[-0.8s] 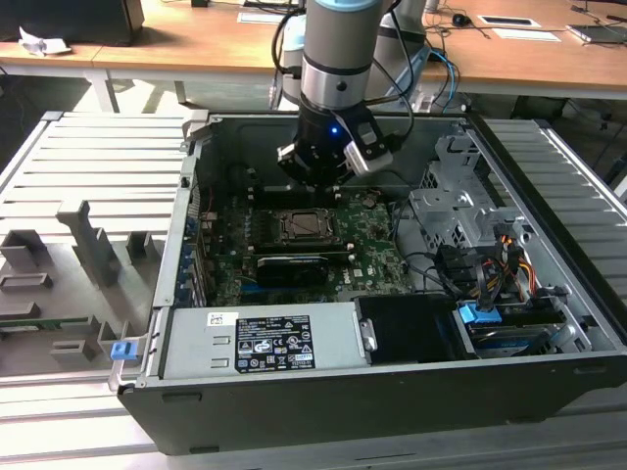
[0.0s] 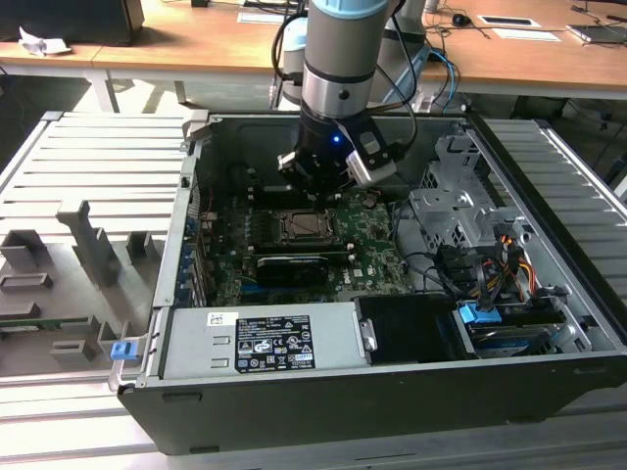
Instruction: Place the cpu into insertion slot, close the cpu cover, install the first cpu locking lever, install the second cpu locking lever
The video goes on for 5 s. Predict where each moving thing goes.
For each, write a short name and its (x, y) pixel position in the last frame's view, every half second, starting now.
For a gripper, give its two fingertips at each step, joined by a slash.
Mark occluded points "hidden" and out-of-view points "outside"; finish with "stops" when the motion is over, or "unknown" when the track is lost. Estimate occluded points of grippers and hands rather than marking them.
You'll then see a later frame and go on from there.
gripper: (319, 213)/(318, 213) (319, 215)/(318, 215) (318, 217)/(318, 217) (317, 221)/(316, 221) (316, 223)/(316, 223) (317, 226)/(316, 226) (316, 228)/(316, 228) (313, 231)/(312, 231) (299, 232)/(298, 232) (296, 235)/(295, 235) (290, 236)/(290, 236)

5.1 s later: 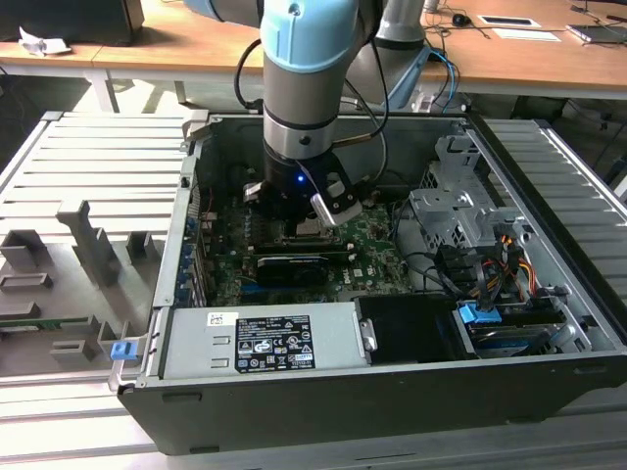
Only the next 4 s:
gripper: (290, 236)/(289, 236) (288, 241)/(287, 241) (286, 242)/(286, 242) (285, 243)/(284, 243) (284, 244)/(284, 244) (284, 244)/(283, 244) (279, 245)/(279, 245) stops

